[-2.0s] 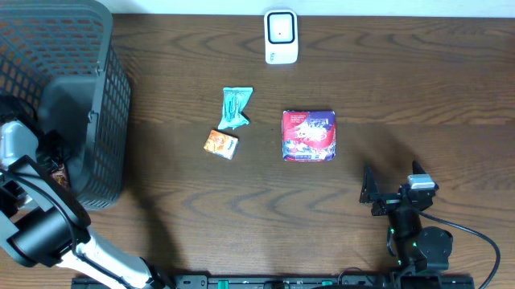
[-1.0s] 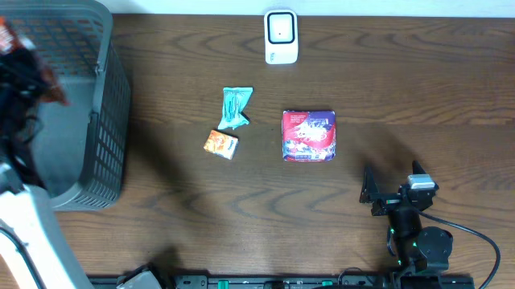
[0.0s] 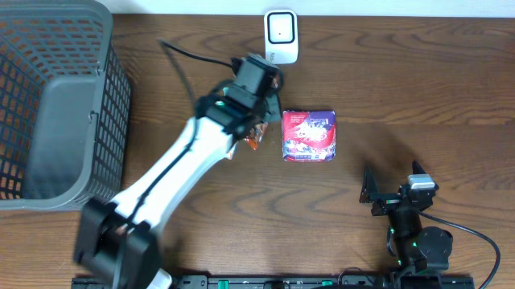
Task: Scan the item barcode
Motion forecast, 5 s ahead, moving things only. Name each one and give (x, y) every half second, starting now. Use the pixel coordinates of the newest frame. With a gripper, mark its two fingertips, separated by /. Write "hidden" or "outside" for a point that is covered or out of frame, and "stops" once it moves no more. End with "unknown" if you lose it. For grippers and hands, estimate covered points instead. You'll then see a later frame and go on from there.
orange-red candy bar: (264, 114) (274, 136) stops
robot's left gripper: (268, 104)/(269, 104) (249, 112)/(283, 108) (187, 110)/(228, 100) (178, 125)/(219, 116) stops
robot's right gripper: (367, 166)/(410, 162) (367, 166)/(410, 162) (367, 166)/(410, 162) (367, 166)/(410, 162) (367, 166)/(410, 162) (344, 177)/(377, 164) (338, 190)/(356, 170) (345, 164)/(369, 142) (332, 119)/(353, 109) (337, 132)/(376, 130) (325, 125)/(366, 122)

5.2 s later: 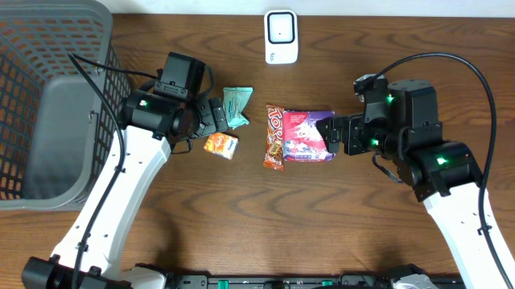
pink and purple packet: (309, 136) (309, 136) (308, 136) (308, 136) (325, 131) (374, 120) (396, 128) (371, 136) (337, 132) stops
robot's right gripper: (318, 125)/(357, 118) (327, 120)/(363, 125) (321, 123)/(343, 130) (319, 134)/(326, 137) (328, 135)/(328, 135) (399, 124)/(399, 124) (417, 133)/(417, 133) (344, 130)/(361, 130) (331, 91)/(374, 94) (348, 121)/(380, 130) (346, 122)/(375, 134)

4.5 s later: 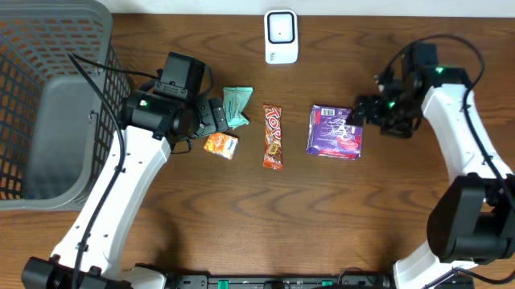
pink and purple packet: (335, 132) (335, 132) (335, 132) (332, 131) (327, 130) (328, 130) (330, 131) (332, 131) (338, 131) (359, 126) (373, 114)
robot's right gripper: (346, 122)/(378, 132) (348, 122)/(377, 134) (357, 129)/(381, 138) (333, 117)/(353, 124) (334, 110)/(350, 115) (335, 128)/(346, 130) (341, 118)/(370, 126) (343, 126)/(371, 135) (345, 133)/(345, 133) (386, 110)/(386, 110) (379, 117)/(379, 117)

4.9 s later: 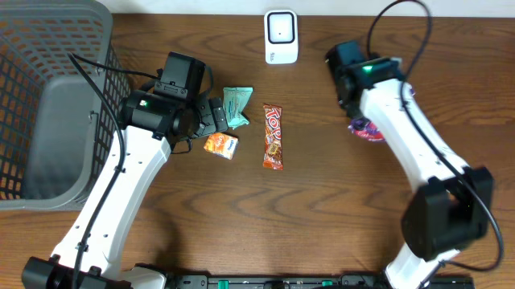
pink and purple packet: (381, 114) (344, 116) (307, 118) (307, 118) (307, 117) (299, 54) (288, 25) (314, 37) (436, 67) (480, 104) (487, 111)
robot's right gripper: (387, 111)/(387, 111) (327, 123)/(344, 121) (297, 88)/(333, 88) (318, 111)/(343, 118) (315, 125)/(316, 125) (311, 47)/(312, 48) (284, 41)/(285, 42) (314, 39)/(315, 40) (446, 76)/(447, 78) (488, 82)/(501, 117) (461, 67)/(476, 103)

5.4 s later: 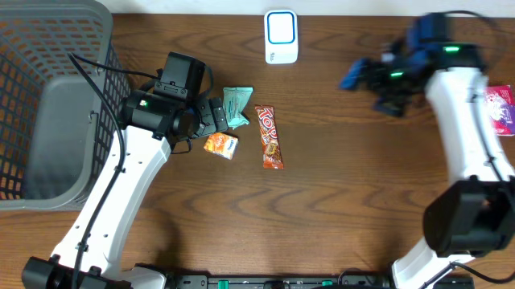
orange-red candy bar: (270, 136) (270, 136) (270, 136) (270, 136) (271, 134) (274, 128) (279, 124) (285, 120) (285, 110) (277, 98) (277, 105)
robot's right gripper: (339, 86)/(370, 106) (270, 119)/(306, 124) (266, 134)/(291, 140) (269, 133)/(285, 135) (267, 137)/(268, 137) (272, 130)/(272, 130) (280, 117)/(280, 117) (286, 114)/(286, 114) (284, 106)/(284, 106) (278, 94)/(278, 94) (277, 101)/(277, 101)

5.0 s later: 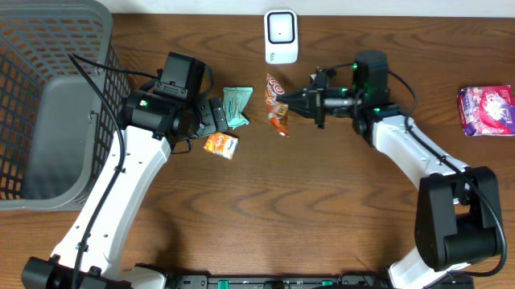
orange-red candy bar: (277, 105) (298, 107) (315, 97) (316, 78) (304, 46) (299, 36) (295, 26) (342, 37) (423, 62) (470, 78) (465, 82)
robot's right gripper: (277, 101)/(277, 101) (293, 106)/(293, 106) (317, 94)/(317, 94) (316, 71)/(316, 71) (306, 37)/(306, 37) (296, 3)/(296, 3) (291, 13)/(291, 13) (375, 26)/(375, 26) (473, 63)/(473, 63) (478, 52)/(490, 74) (416, 41)/(431, 60)

